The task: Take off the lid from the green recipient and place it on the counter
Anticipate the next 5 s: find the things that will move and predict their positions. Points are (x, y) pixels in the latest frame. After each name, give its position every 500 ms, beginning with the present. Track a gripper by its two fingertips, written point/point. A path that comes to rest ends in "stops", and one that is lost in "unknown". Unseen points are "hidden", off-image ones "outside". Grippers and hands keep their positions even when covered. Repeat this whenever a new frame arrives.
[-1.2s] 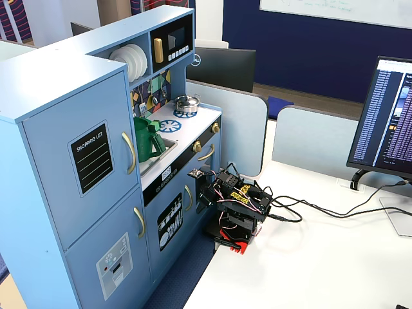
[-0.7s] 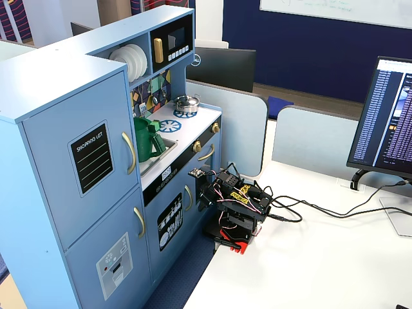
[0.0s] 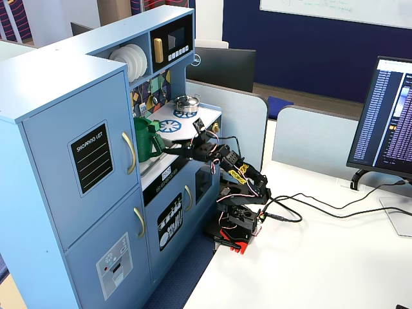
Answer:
green lid with block handle: (142, 125) (142, 125) (142, 125) (142, 125) (142, 125) (142, 124) (146, 115) (152, 103) (165, 112) (175, 121) (175, 126)
black robot gripper: (163, 151)/(172, 142) (156, 140)/(166, 128) (152, 136)/(162, 122) (145, 133)/(156, 121) (144, 130)/(155, 120) (146, 127)/(154, 120) (153, 117)/(160, 111) (162, 105)/(167, 100) (172, 115)/(178, 111) (180, 123)/(188, 119) (178, 124)/(190, 120)

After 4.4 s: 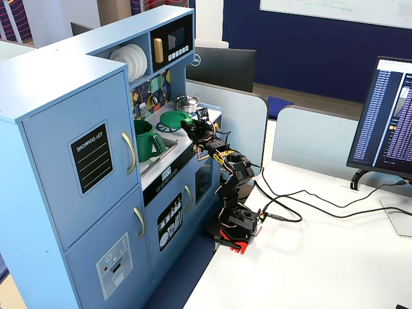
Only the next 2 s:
green lid with block handle: (175, 120) (175, 125) (176, 131) stops
black robot gripper: (181, 122)/(187, 119) (178, 124)/(190, 120) (176, 126)/(192, 121) (184, 157)/(193, 153) (188, 193)/(196, 194)

